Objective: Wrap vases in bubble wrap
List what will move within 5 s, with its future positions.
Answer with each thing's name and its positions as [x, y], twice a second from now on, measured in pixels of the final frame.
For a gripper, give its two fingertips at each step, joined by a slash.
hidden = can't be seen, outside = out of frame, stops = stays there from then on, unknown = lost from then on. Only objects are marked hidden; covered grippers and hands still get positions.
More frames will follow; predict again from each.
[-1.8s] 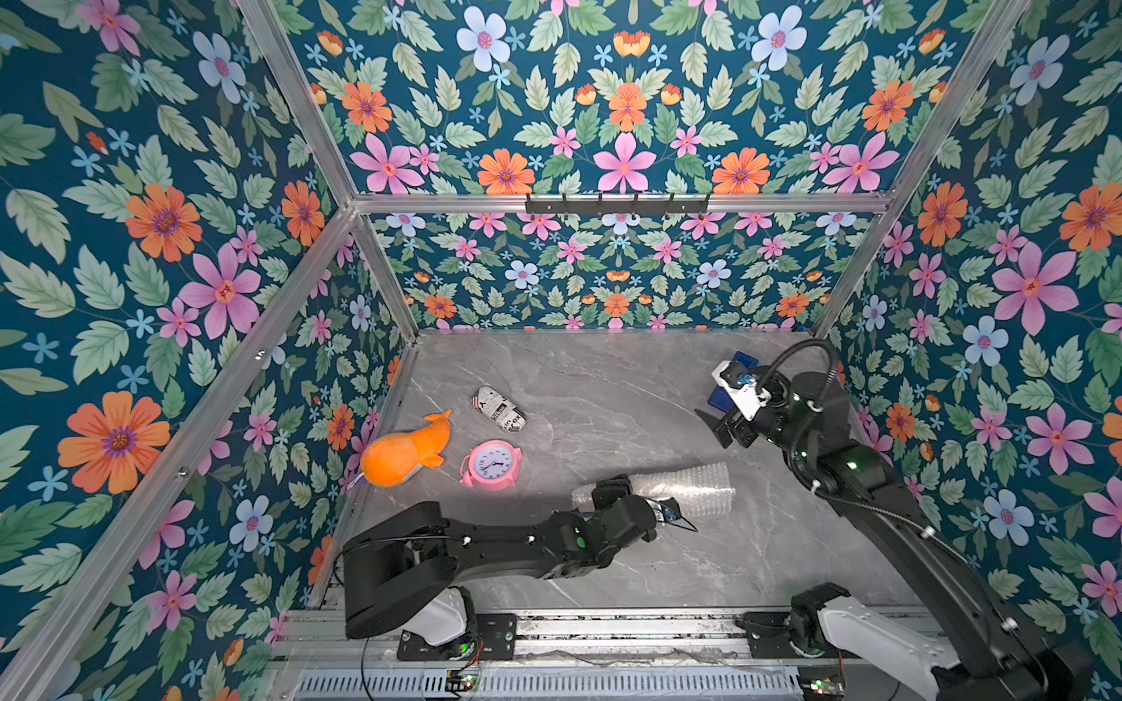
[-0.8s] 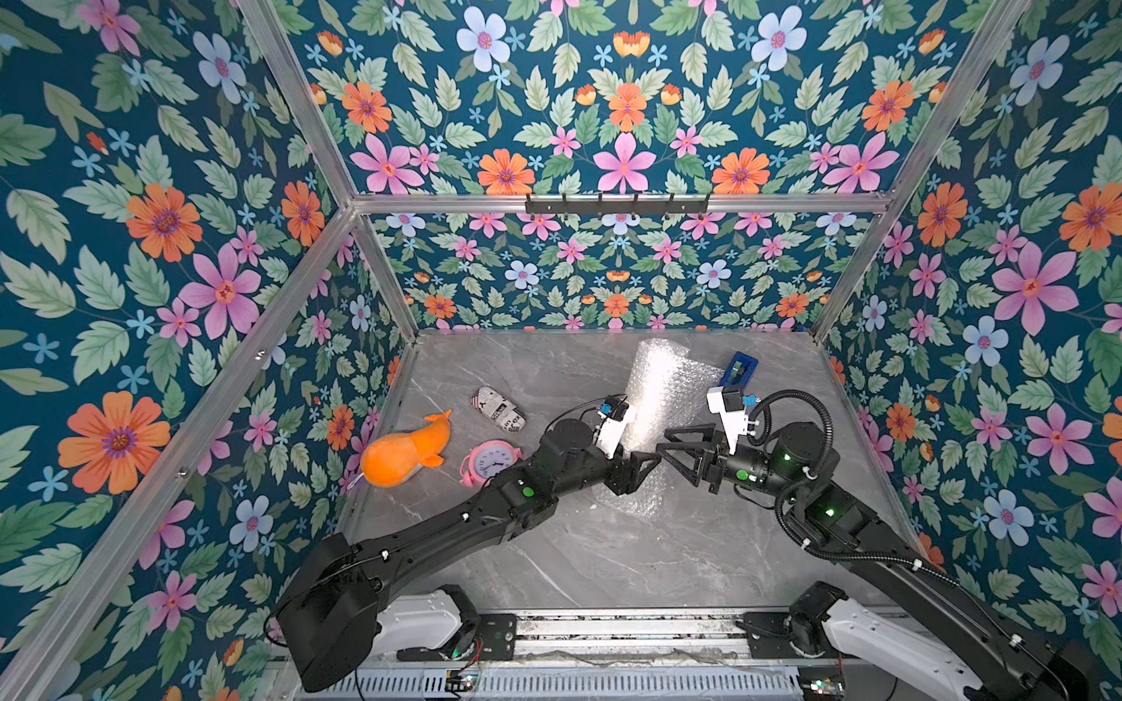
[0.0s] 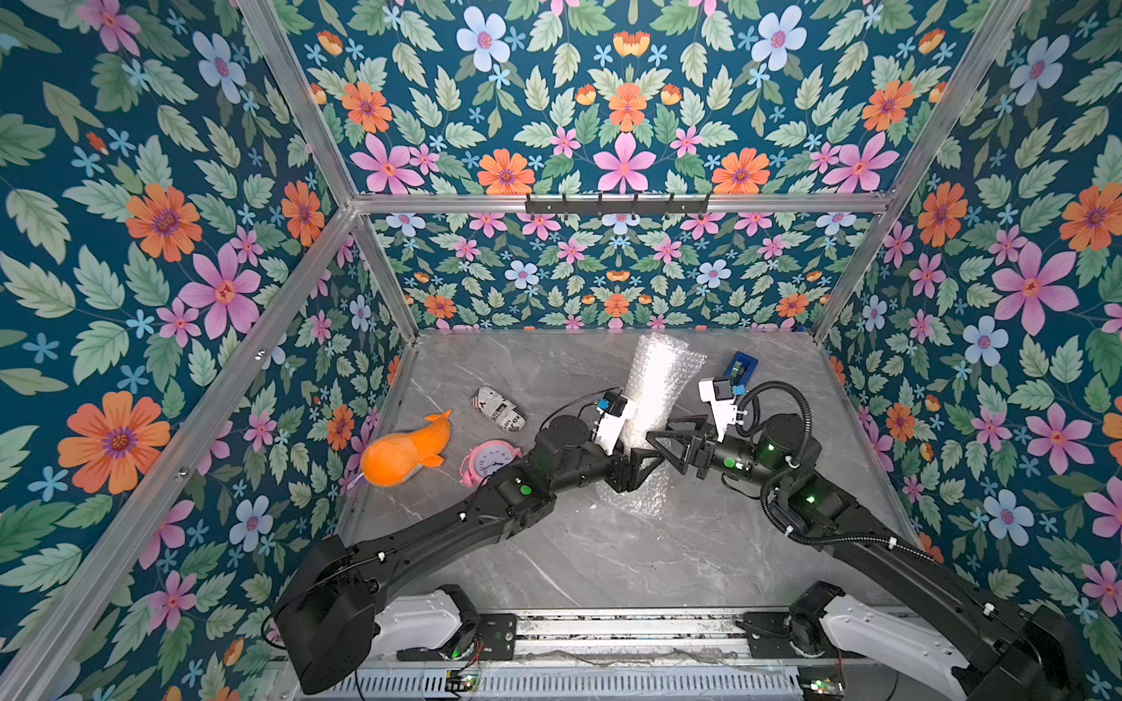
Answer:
bubble-wrapped vase: [650, 419] [654, 419] [670, 427] [686, 435] [681, 429] [670, 419] [665, 410] [661, 403] [658, 398] [657, 396] [643, 391]
robot's left gripper: [644, 440]/[665, 455] [646, 440]/[666, 456] [668, 446]/[683, 466] [691, 460]/[697, 484] [691, 460]/[698, 486] [638, 425]/[670, 464] [630, 424]/[666, 455] [634, 427]/[670, 459] [635, 427]/[672, 456] [643, 431]/[666, 449] [631, 428]/[654, 443]
robot's right gripper: [647, 434]/[658, 423] [647, 435]/[658, 424] [642, 439]/[643, 421] [666, 456]/[651, 431] [670, 459]/[653, 434] [649, 430]/[653, 415] [642, 417]/[657, 409] [635, 414]/[650, 407] [627, 416]/[643, 409] [627, 411]/[645, 406] [662, 389]/[694, 389]

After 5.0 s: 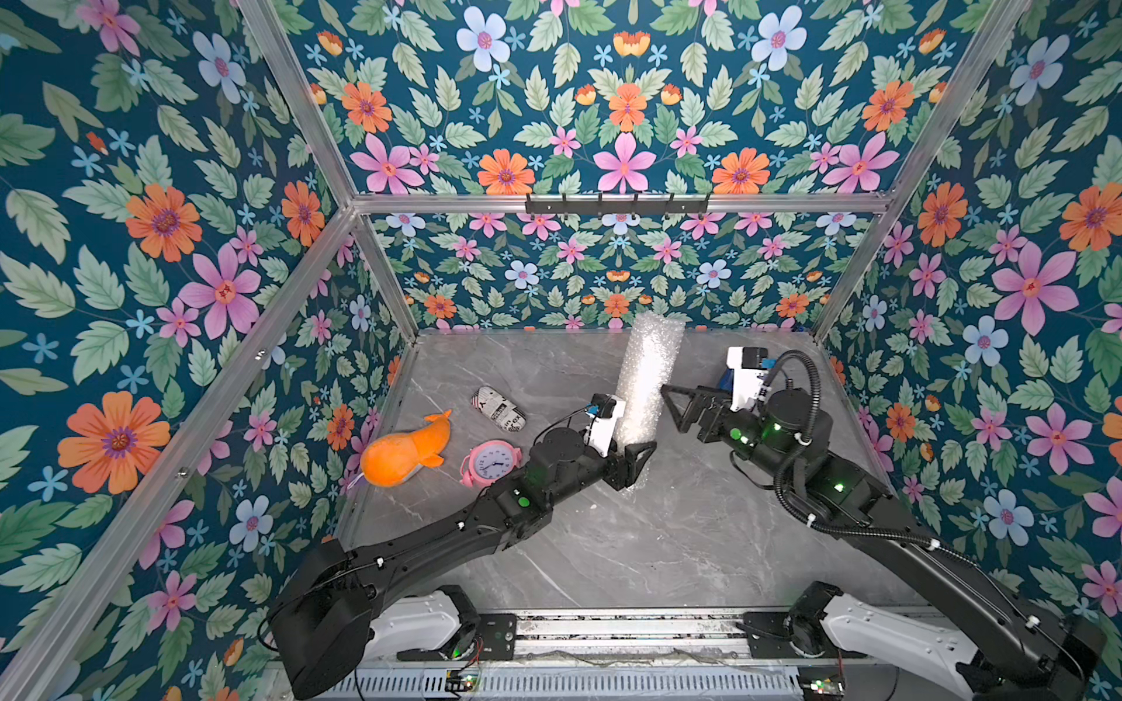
bubble-wrapped vase: [643, 391] [622, 373] [622, 377] [622, 380] stops
robot's left gripper: [631, 428]/[654, 443] [623, 409]/[637, 421] [622, 415]/[635, 426] [621, 418]/[635, 428] stops
robot's right gripper: [661, 389]/[694, 389] [743, 381]/[753, 391] [741, 379]/[746, 387] [734, 378]/[739, 386] [732, 378]/[737, 386] [727, 379]/[730, 384] [725, 379]/[725, 379] [725, 374]/[726, 375] [716, 397]/[716, 398] [716, 407]/[716, 408] [719, 413]/[719, 414]

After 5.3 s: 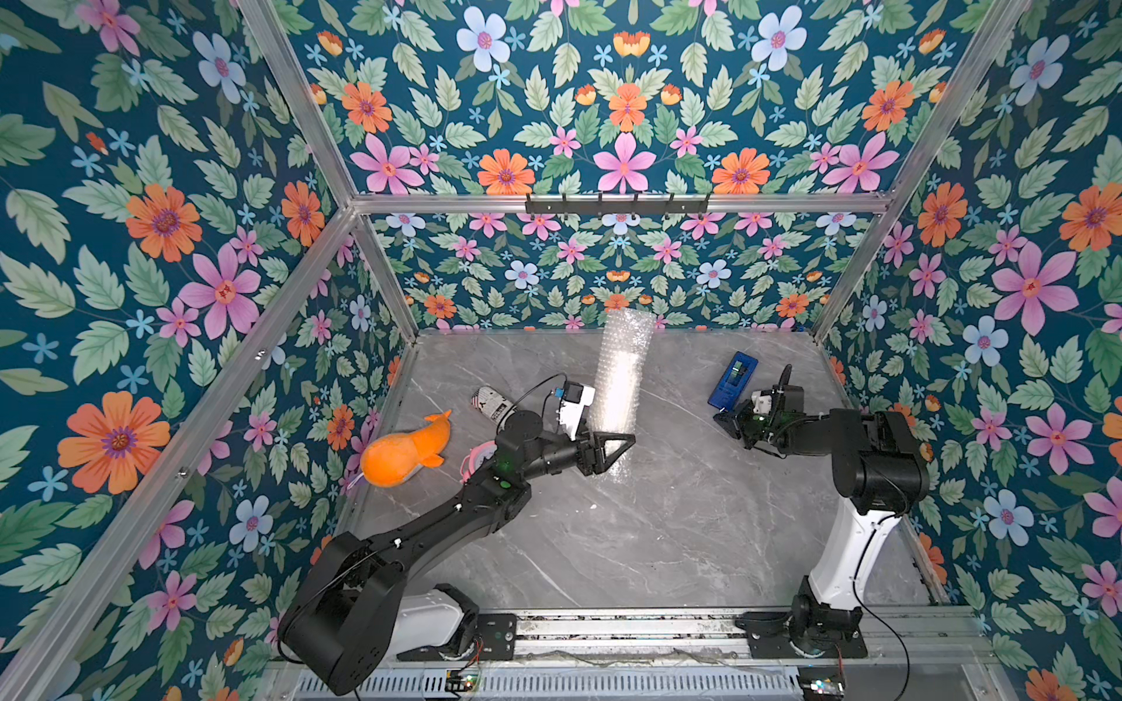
bubble-wrapped vase: [619, 387] [621, 375] [631, 396] [645, 410] [652, 415] [652, 417] [654, 417] [664, 414] [669, 404] stops
robot's left gripper: [619, 426]/[633, 436] [613, 415]/[630, 428] [611, 434]/[631, 448] [621, 439]/[641, 458] [628, 443]/[647, 463] [628, 445]/[649, 465] [625, 446]/[647, 466] [636, 441]/[657, 460] [643, 434]/[663, 452] [649, 435]/[669, 452] [654, 437]/[672, 452]
robot's right gripper: [717, 417]/[717, 418] [712, 405]/[713, 405] [680, 439]/[681, 438] [657, 459]/[658, 458] [654, 453]/[655, 453] [652, 449]/[654, 448] [649, 449]/[661, 446] [660, 447]/[688, 438] [686, 446]/[695, 441] [672, 430]/[672, 430] [674, 438]/[674, 438]

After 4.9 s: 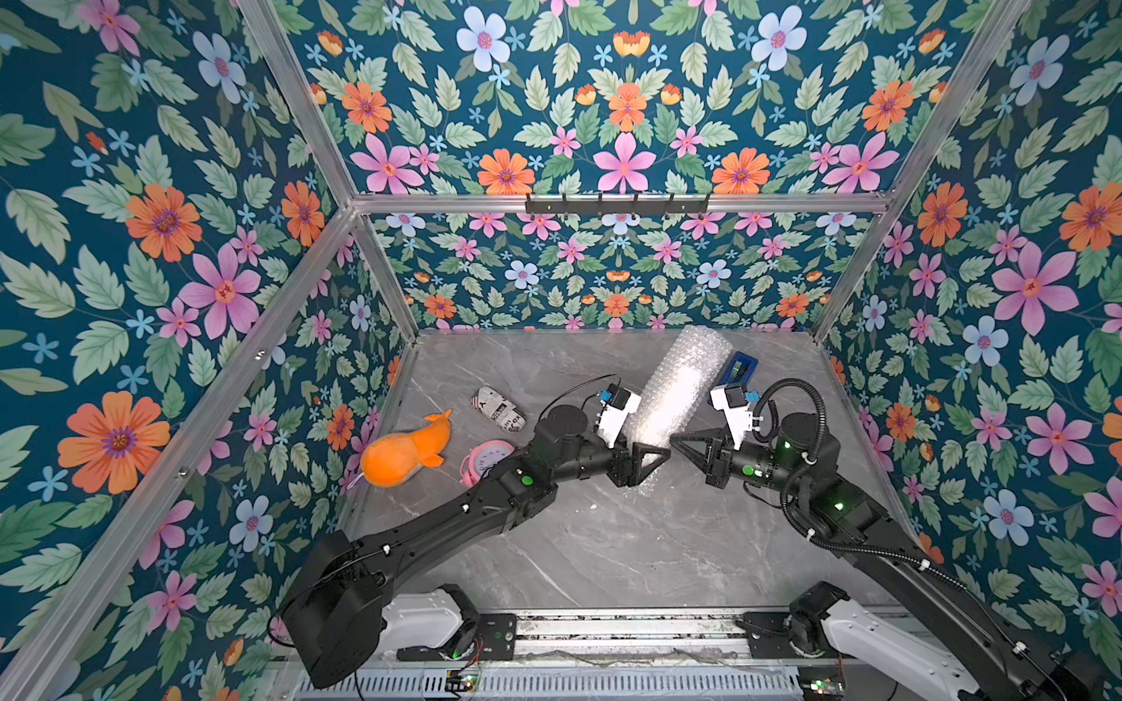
bubble-wrapped vase: [673, 401] [677, 401] [680, 401] [677, 399] [669, 396] [671, 396] [675, 415] [659, 447] [648, 470] stops
robot's left gripper: [653, 438]/[671, 453] [659, 434]/[676, 450] [661, 439]/[678, 456] [656, 443]/[674, 459] [644, 432]/[663, 445] [659, 437]/[675, 451] [653, 439]/[673, 454] [575, 465]/[612, 476] [552, 470]/[594, 476] [540, 454]/[585, 458] [454, 422]/[501, 413]
robot's right gripper: [671, 438]/[671, 437] [680, 442]/[680, 441] [659, 428]/[659, 428] [653, 430]/[653, 430] [674, 413]/[701, 411] [641, 404]/[662, 416] [640, 408]/[655, 415] [639, 453]/[662, 459] [630, 470]/[654, 476] [624, 453]/[663, 464] [722, 427]/[768, 429]

